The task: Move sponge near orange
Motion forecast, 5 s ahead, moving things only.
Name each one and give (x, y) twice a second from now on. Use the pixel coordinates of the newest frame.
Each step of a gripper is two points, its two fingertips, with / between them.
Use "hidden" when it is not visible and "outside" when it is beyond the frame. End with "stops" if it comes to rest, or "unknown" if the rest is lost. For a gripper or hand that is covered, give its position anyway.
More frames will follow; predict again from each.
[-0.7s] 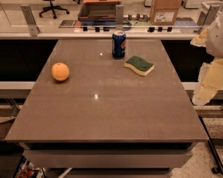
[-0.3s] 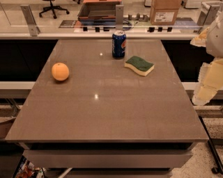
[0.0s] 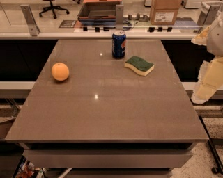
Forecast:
robot gripper with yellow fingers: (198, 102)/(194, 98) (187, 92)/(184, 88) (171, 83)/(169, 78) (156, 77)/(155, 73) (147, 76)/(147, 71) (141, 76)/(142, 70) (135, 76)/(137, 70) (134, 79)/(138, 70) (134, 78)/(140, 67) (134, 76)/(141, 65) (135, 75)/(141, 65)

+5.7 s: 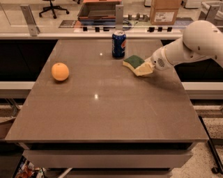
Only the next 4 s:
green and yellow sponge: (137, 65) (132, 65) (126, 65) (117, 70) (106, 75) (95, 79) (85, 81) (83, 81) (82, 82)
robot gripper with yellow fingers: (136, 73)/(141, 65) (133, 74)/(137, 65) (129, 75)/(133, 65) (121, 81)/(124, 69) (110, 87)/(114, 74) (99, 91)/(102, 78) (89, 92)/(92, 80) (88, 92)/(90, 80) (86, 92)/(89, 80)

